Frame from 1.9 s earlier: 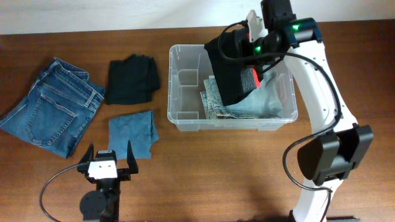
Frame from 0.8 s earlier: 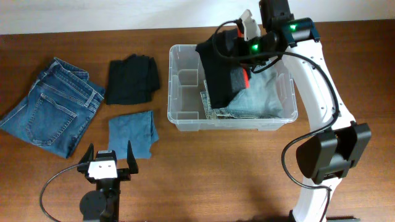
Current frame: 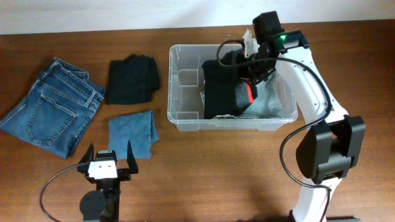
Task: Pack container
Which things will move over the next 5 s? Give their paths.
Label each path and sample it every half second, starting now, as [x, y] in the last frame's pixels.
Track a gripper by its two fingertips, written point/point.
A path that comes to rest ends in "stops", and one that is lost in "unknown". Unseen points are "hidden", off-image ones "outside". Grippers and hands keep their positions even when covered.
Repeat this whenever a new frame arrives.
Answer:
black garment with red-trimmed waistband: [228, 86] [234, 87] [239, 88] stops
robot's left gripper: [93, 144]/[128, 142] [93, 144]/[128, 142] [93, 144]/[128, 142] [93, 144]/[128, 142] [93, 144]/[128, 142] [93, 144]/[128, 142] [91, 144]/[126, 141] [89, 136]/[127, 135] [92, 129]/[134, 139] [107, 120]/[141, 124] [117, 126]/[146, 125]
robot's right gripper: [234, 78]/[234, 78] [251, 82]/[251, 82] [254, 86]/[260, 85] [258, 87]/[279, 83] [286, 59]/[318, 59] [372, 80]/outside [389, 88]/outside stops

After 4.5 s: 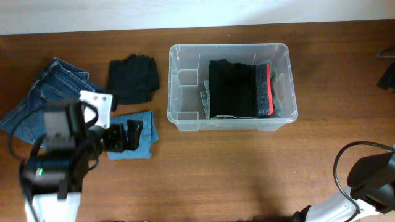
small blue cloth: [132, 135] [132, 135] [132, 135] [131, 134] [134, 135] [129, 117] [152, 88] [189, 89] [195, 100] stops
robot's left gripper: [107, 120]/[141, 124] [117, 126]/[146, 125] [118, 132]/[145, 130] [119, 136]/[146, 133] [132, 135]/[133, 135] [127, 124]/[130, 124] [145, 79]/[149, 78] [190, 84]/[195, 84] [192, 98]/[196, 98] [179, 98]/[203, 100] [179, 83]/[203, 85]

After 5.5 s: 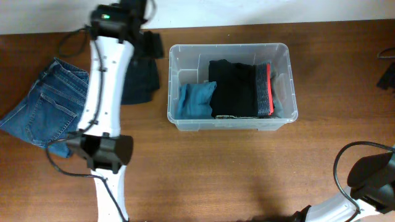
plain black cloth: [133, 80] [133, 80] [133, 80] [133, 75] [135, 64] [146, 60] [170, 69] [194, 78] [199, 81] stops
robot's left gripper: [123, 59]/[156, 52] [112, 39]/[143, 33] [123, 70]/[149, 66] [131, 76]/[141, 74] [131, 69]/[134, 69] [154, 31]/[158, 30] [198, 51]/[202, 51] [201, 63]/[204, 63] [200, 65]/[204, 64] [184, 71]/[205, 69] [178, 70]/[207, 70]

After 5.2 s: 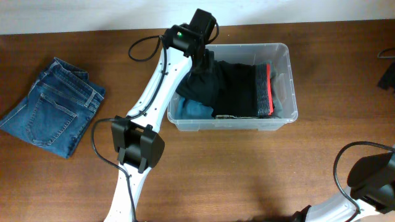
robot's left gripper: [179, 67]/[206, 67] [181, 77]/[195, 77] [190, 95]/[200, 96] [192, 86]/[202, 87] [200, 79]/[210, 80] [202, 91]/[207, 92] [198, 76]/[206, 77] [128, 50]/[146, 47] [99, 77]/[115, 70] [68, 102]/[83, 92] [52, 119]/[72, 103]

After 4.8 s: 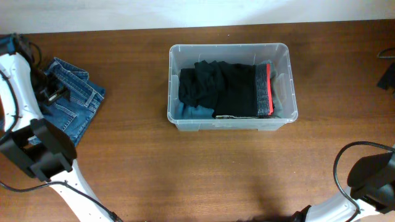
robot's left gripper: [55, 114]/[70, 102] [52, 123]/[75, 103] [51, 112]/[72, 92] [57, 117]/[77, 97] [59, 115]/[71, 104] [63, 112]/[63, 111] [61, 111]/[62, 110] [60, 109]/[61, 107] [53, 109]/[65, 97] [54, 112]/[70, 95] [56, 127]/[72, 108]

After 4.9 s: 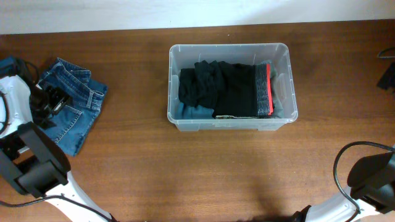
dark blue jeans: [60, 107] [60, 107] [60, 107] [60, 107] [59, 102] [57, 102] [65, 93] [77, 93] [88, 105] [93, 113] [94, 110]
robot's left gripper: [57, 124]/[73, 105] [49, 138]/[64, 118] [63, 155]/[76, 135] [62, 149]/[74, 129] [69, 136]/[70, 136] [49, 115]/[50, 113] [60, 81]/[61, 79] [70, 85]/[72, 83] [77, 109]/[79, 107] [86, 122]/[88, 120] [97, 114]/[99, 113]

